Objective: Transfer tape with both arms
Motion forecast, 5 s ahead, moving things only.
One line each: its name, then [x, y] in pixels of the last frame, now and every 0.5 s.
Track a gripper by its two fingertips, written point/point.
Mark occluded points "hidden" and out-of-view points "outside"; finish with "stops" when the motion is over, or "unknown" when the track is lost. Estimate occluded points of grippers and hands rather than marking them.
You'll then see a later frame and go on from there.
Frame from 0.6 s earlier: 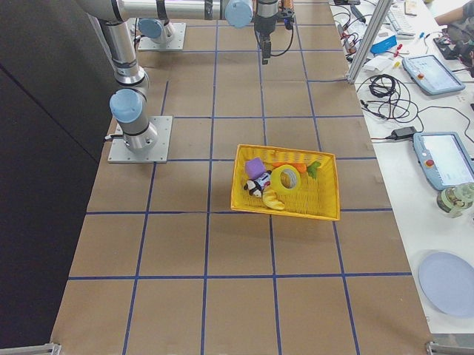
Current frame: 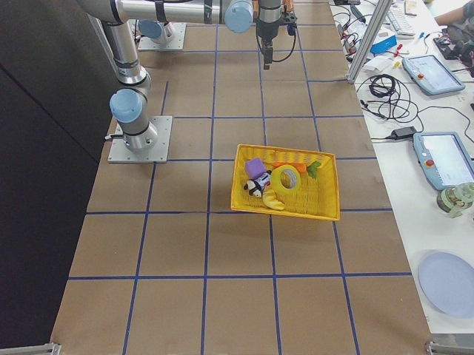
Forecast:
yellow tape roll: [285, 180] [285, 180] [285, 180] [284, 180] [282, 181] [278, 171] [270, 135] [261, 99] [253, 74] [244, 72] [238, 70]
right gripper: [267, 70]/[267, 67] [282, 98]/[286, 94] [295, 132]/[302, 128] [297, 169]/[304, 165] [291, 174]/[297, 171] [283, 167]/[289, 165] [273, 130]/[278, 129] [264, 94]/[268, 92] [259, 70]/[262, 68] [264, 70]/[266, 67] [269, 70]/[270, 67]

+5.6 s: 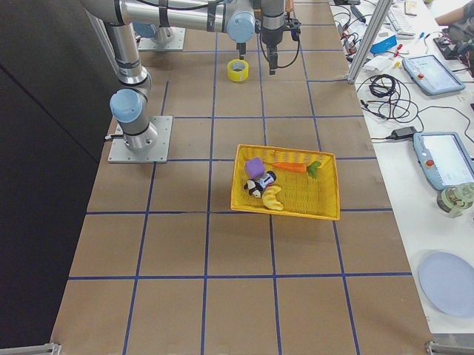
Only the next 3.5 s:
yellow tape roll: [238, 70] [243, 64] [248, 57] [251, 53] hidden hidden hidden hidden
left gripper: [241, 60]/[241, 55] [245, 57]/[245, 53] [249, 54]/[249, 50] [251, 52]/[251, 49] outside outside outside outside

